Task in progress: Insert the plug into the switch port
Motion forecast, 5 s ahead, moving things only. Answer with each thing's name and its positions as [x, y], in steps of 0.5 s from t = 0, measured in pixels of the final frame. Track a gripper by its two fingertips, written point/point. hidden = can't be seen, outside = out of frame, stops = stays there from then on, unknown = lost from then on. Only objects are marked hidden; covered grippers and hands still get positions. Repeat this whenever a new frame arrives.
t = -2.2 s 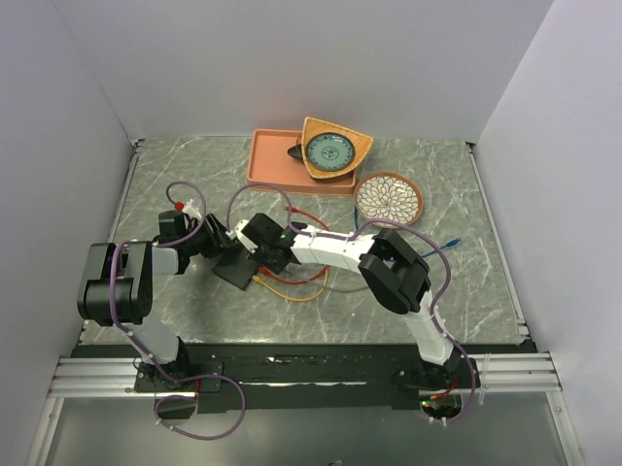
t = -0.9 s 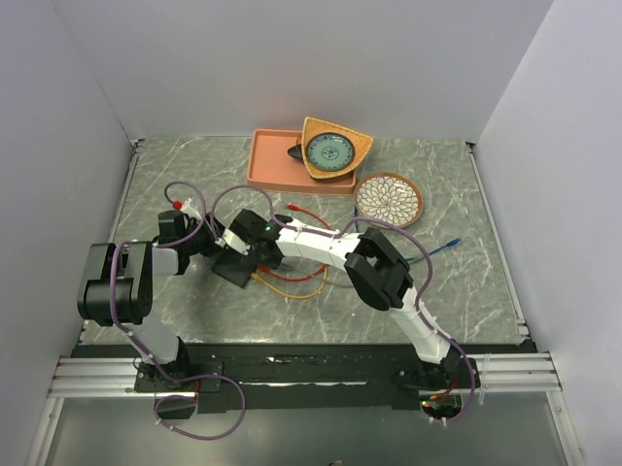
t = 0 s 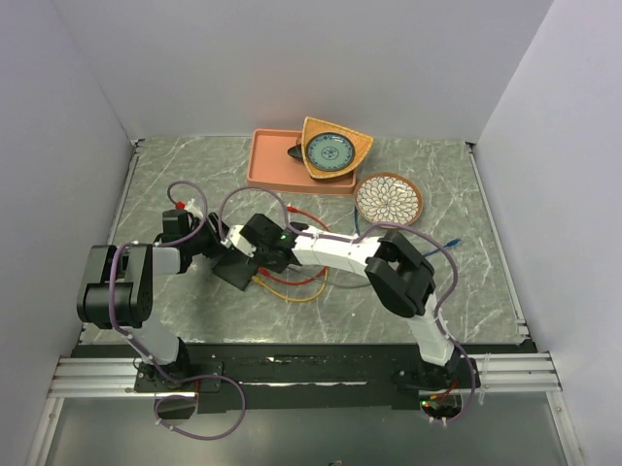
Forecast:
grey network cable: [339, 276] [341, 277] [343, 279] [344, 279] [345, 281] [349, 284] stops
robot's left gripper: [233, 245]/[243, 238] [231, 242]/[243, 234] [230, 242]/[243, 234] [231, 242]/[243, 234] [230, 229]/[242, 225] [247, 224]/[254, 227] [254, 226]/[260, 232] [258, 226]/[262, 238] [279, 241]/[278, 258] [294, 243]/[294, 254] [299, 248]/[299, 249]
robot's right gripper: [275, 264]/[276, 263] [281, 273]/[281, 271] [272, 267]/[272, 265] [275, 268]/[275, 267] [279, 271]/[279, 269] [289, 281]/[289, 279] [290, 279]/[290, 277] [296, 262]/[295, 261] stops

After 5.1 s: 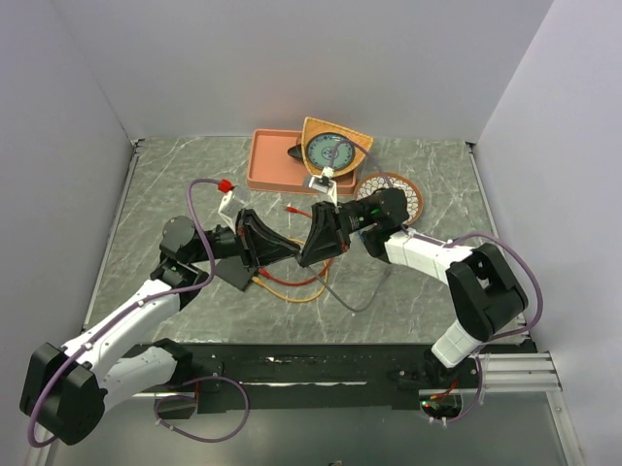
grey network cable: [353, 286] [353, 276] [353, 266] [354, 263] [355, 262] [354, 263] [354, 264] [352, 272] [348, 282] [345, 281] [343, 280]
robot's left gripper: [299, 249]/[299, 249] [297, 235]/[297, 236] [287, 207]/[287, 207] [288, 211]/[289, 211] [287, 209]/[288, 209] [288, 207]/[288, 207] [284, 205]/[289, 203] [238, 196]/[255, 186] [226, 233]/[245, 223] [232, 239]/[248, 231] [234, 239]/[249, 233]
robot's right gripper: [300, 264]/[299, 263] [295, 250]/[297, 224] [282, 245]/[306, 217] [288, 229]/[306, 212] [287, 224]/[305, 207] [289, 221]/[298, 213] [291, 218]/[294, 215] [292, 222]/[295, 219] [281, 261]/[284, 258] [275, 267]/[277, 265] [273, 269]/[275, 267]

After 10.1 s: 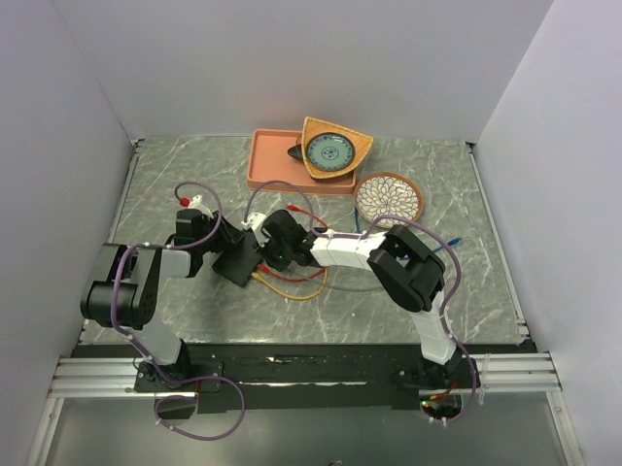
black network switch: [242, 255] [241, 269] stops
blue network cable: [398, 245] [398, 245] [398, 245] [398, 245] [398, 245] [398, 245] [395, 252] [370, 259] [344, 266] [339, 266] [338, 266]
robot's left gripper: [239, 238]/[245, 235] [230, 252]/[246, 241] [222, 255]/[241, 240] [218, 248]/[239, 233] [220, 248]/[241, 234] [223, 248]/[242, 234] [225, 249]/[243, 236] [227, 250]/[245, 238] [228, 252]/[246, 239] [229, 256]/[246, 243] [229, 241]/[246, 232]
robot's right gripper: [267, 264]/[269, 262] [262, 270]/[268, 261] [279, 241]/[304, 224] [329, 238]/[350, 233] [344, 238]/[364, 236] [350, 234]/[357, 233] [350, 241]/[350, 241] [310, 276]/[324, 261] [282, 246]/[300, 233] [285, 254]/[288, 252] [287, 255]/[287, 255]

